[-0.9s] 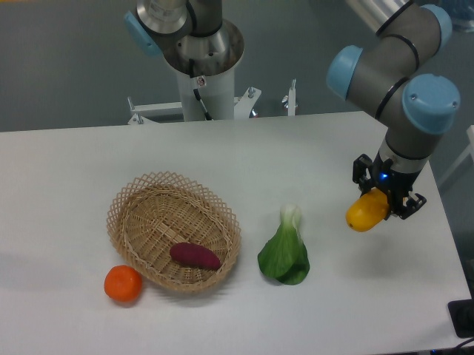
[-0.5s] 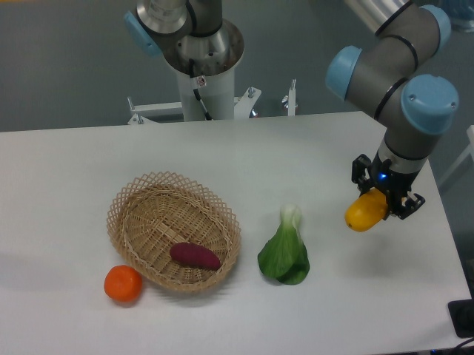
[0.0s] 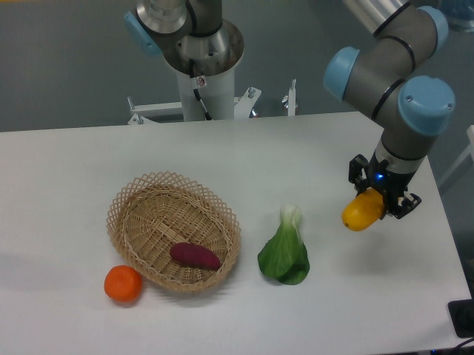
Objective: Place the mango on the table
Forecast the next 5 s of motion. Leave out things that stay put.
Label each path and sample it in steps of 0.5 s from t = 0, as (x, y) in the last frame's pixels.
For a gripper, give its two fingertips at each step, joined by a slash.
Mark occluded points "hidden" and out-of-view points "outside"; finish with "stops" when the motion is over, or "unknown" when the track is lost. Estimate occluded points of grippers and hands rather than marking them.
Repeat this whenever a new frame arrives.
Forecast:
yellow mango: (368, 207) (355, 199) (332, 201) (315, 196) (290, 178) (268, 160) (263, 154) (261, 158) stops
gripper: (375, 213)/(362, 203) (363, 205)/(350, 195) (340, 204)/(327, 194) (325, 204)/(313, 195) (301, 183)/(291, 172) (273, 166)/(265, 153) (267, 163)/(260, 147) (271, 167)/(258, 138) (288, 170)/(273, 141) (322, 173)/(303, 141) (353, 194)/(330, 162)

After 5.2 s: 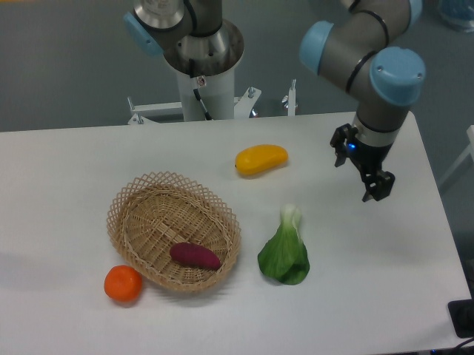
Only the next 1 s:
gripper: (362, 198)/(337, 167) (386, 209)/(358, 178) (406, 221)/(372, 192)

